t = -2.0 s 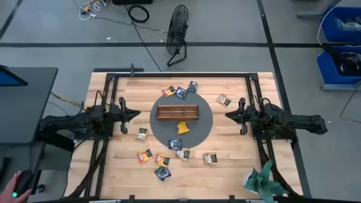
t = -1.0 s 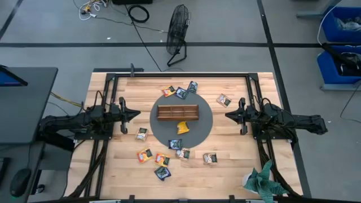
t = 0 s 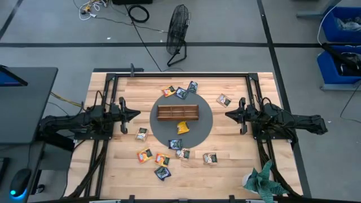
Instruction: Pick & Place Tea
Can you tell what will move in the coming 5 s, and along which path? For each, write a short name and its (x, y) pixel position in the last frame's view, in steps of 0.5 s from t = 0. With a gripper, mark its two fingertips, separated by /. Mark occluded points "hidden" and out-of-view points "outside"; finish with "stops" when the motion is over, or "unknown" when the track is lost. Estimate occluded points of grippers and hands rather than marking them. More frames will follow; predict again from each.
beige tea packet: (210, 158) (210, 158) (210, 158) (210, 158) (210, 158) (210, 158) (210, 158) (210, 158) (208, 158) (205, 157) (201, 150)
robot's left gripper: (141, 112)/(141, 113) (140, 111)/(140, 112) (136, 107)/(136, 107) (135, 104)/(135, 104) stops
robot's right gripper: (225, 115)/(225, 113) (227, 105)/(226, 105) (228, 102)/(228, 102) (225, 112)/(225, 112) (215, 134)/(216, 134) (212, 148)/(217, 149) (215, 160)/(222, 161) (212, 163)/(218, 163) (211, 159)/(215, 159) (211, 157)/(211, 157) (206, 150)/(206, 150)

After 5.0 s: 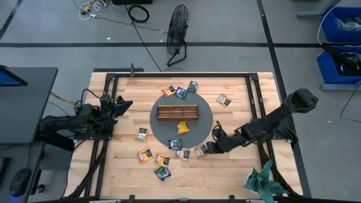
beige tea packet: (201, 150) (199, 134) (198, 120) (199, 109) (195, 107) (192, 105) stops
robot's right gripper: (206, 150)/(206, 150) (204, 132)/(204, 132) (204, 119)/(204, 119) (205, 107)/(205, 107) (197, 102)/(197, 102) (196, 102)/(196, 102) (194, 104)/(194, 104) (194, 105)/(194, 105) (193, 106)/(193, 105) (192, 105)/(193, 100) (182, 108)/(184, 103)

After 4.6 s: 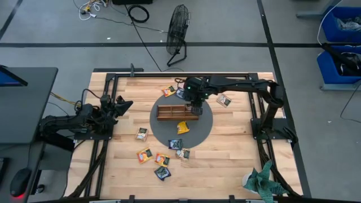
robot's right gripper: (191, 105)/(192, 100) (181, 107)/(183, 102) (182, 100)/(183, 95) (204, 94)/(205, 93) (219, 98)/(221, 100) (229, 102)/(233, 106) (233, 101)/(238, 104) (230, 99)/(235, 103) (227, 97)/(232, 101) (228, 98)/(232, 101) (229, 101)/(229, 101)

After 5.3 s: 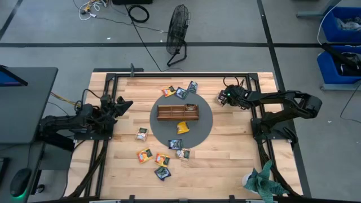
beige tea packet: (222, 99) (218, 105) (215, 108) (210, 111) (205, 114) (205, 118) (205, 122) (206, 126) stops
robot's left gripper: (133, 102)/(133, 102) (133, 102)/(133, 102) (133, 102)/(133, 103) (136, 106)/(135, 107) (142, 109)/(140, 112) (156, 114)/(155, 118) (175, 117)/(174, 122) (192, 120)/(191, 125) (199, 127)/(198, 131) stops
robot's right gripper: (227, 101)/(227, 101) (225, 104)/(225, 104) (219, 104)/(219, 104) (215, 104)/(215, 104) (208, 107)/(208, 107) (207, 111)/(207, 111) (208, 114)/(208, 114) (208, 119)/(208, 119) (206, 120)/(206, 120) (206, 122)/(206, 122) (203, 121)/(203, 121)

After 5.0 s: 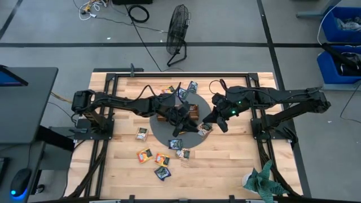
beige tea packet: (204, 129) (205, 125) (208, 117) (209, 112) (210, 112) (210, 111) (205, 111) (197, 111) (194, 110) (192, 109) (191, 108)
robot's left gripper: (199, 129)/(198, 131) (200, 127)/(200, 127) (204, 119)/(204, 119) (205, 114)/(205, 114) (205, 114)/(205, 114) (206, 113)/(205, 115) (197, 108)/(196, 112) (186, 101)/(186, 104) (169, 89)/(169, 93) (155, 83)/(155, 86) (154, 83)/(154, 86)
robot's right gripper: (203, 121)/(203, 121) (204, 121)/(204, 120) (214, 114)/(215, 108) (213, 112)/(214, 106) (213, 111)/(214, 108) (213, 109)/(213, 108) (212, 106)/(212, 106) (200, 110)/(200, 110) (195, 111)/(195, 111) (197, 108)/(197, 108) (193, 107)/(193, 107)

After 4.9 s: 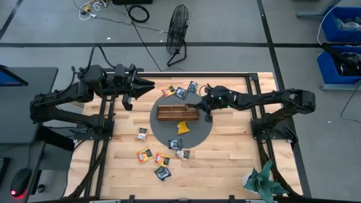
robot's left gripper: (155, 83)/(155, 86) (153, 82)/(152, 85) (153, 82)/(152, 85) (153, 82)/(152, 85) (154, 85)/(154, 88) (162, 100)/(162, 102) (168, 127)/(168, 130) (168, 145)/(168, 147) (176, 153)/(178, 155) (183, 158)/(185, 159) (185, 152)/(186, 152)
robot's right gripper: (194, 107)/(194, 107) (192, 106)/(192, 106) (193, 107)/(193, 105) (192, 106)/(193, 101) (195, 112)/(195, 106) (198, 118)/(198, 118) (207, 117)/(207, 117) (211, 116)/(211, 116) (212, 121)/(212, 121) (217, 120)/(217, 120) (218, 122)/(218, 122)

